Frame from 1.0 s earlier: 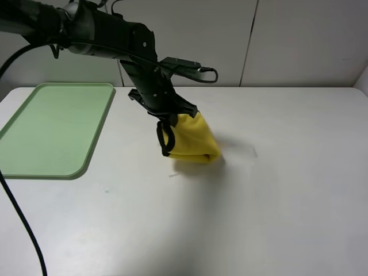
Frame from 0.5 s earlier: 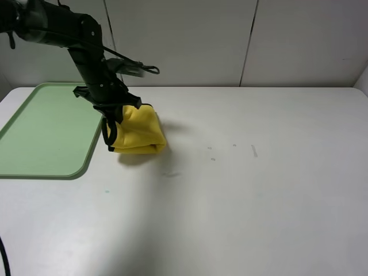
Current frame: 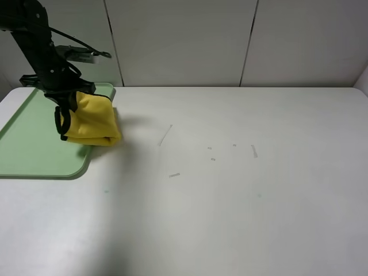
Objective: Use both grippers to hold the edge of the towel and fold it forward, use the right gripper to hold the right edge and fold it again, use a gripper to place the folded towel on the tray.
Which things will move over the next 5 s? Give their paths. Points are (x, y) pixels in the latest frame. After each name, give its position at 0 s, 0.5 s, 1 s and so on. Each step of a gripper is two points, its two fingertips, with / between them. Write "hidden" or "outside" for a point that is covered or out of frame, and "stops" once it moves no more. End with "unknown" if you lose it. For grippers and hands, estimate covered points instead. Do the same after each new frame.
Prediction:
folded yellow towel with black trim: (89, 120) (62, 119) (49, 127) stops
black robot gripper: (74, 112)/(70, 109) (46, 112)/(42, 109) (41, 111)/(3, 102) (41, 101)/(1, 92) (41, 95)/(0, 86) outside outside outside outside outside outside

